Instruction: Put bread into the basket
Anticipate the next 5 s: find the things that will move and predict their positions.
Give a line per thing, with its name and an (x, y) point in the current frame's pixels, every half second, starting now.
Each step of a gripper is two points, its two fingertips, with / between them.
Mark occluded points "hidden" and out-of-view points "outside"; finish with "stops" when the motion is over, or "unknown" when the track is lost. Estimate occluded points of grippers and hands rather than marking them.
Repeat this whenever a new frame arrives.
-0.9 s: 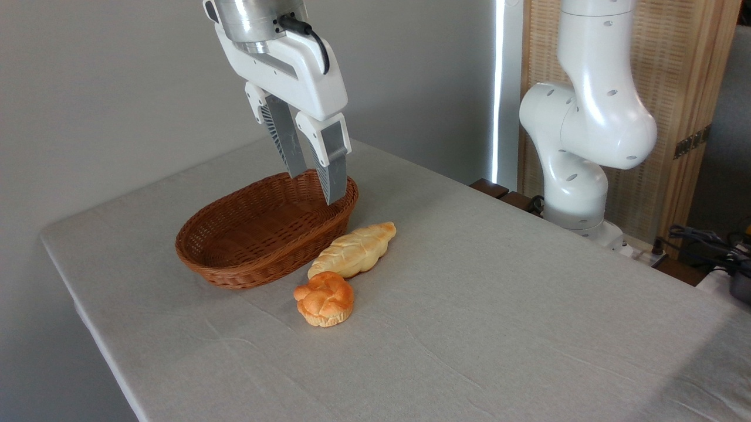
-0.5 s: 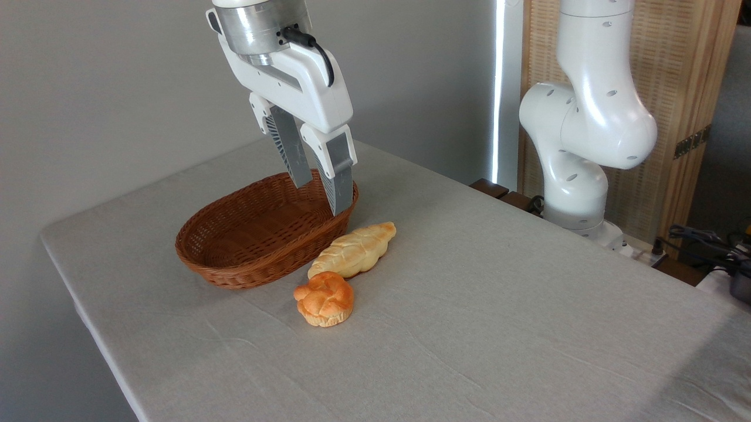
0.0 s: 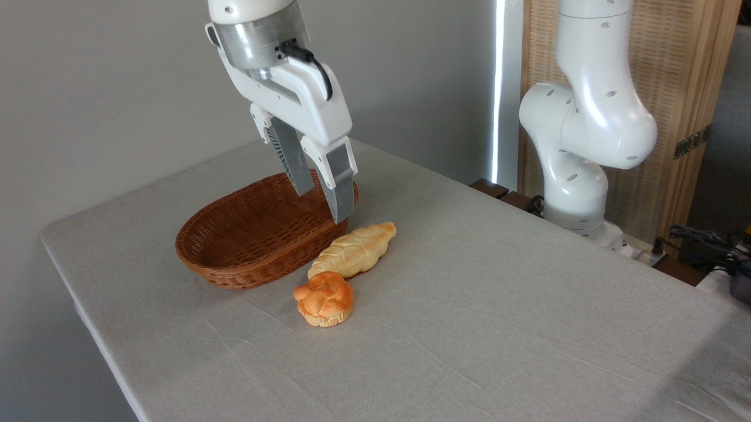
round orange bread roll: (324, 299) (324, 299) (324, 299) (323, 298) (321, 297) (318, 296) (289, 263) (252, 199) (259, 207) (264, 219) (269, 232)
robot gripper: (305, 195)/(344, 222) (305, 228)/(341, 255) (305, 262)/(338, 289) (310, 280)/(340, 312) (311, 283)/(340, 314) (313, 285)/(337, 309) (285, 249)/(305, 269) (248, 189)/(264, 207) (256, 198)/(272, 215) (261, 212)/(288, 235) (266, 227)/(304, 256)

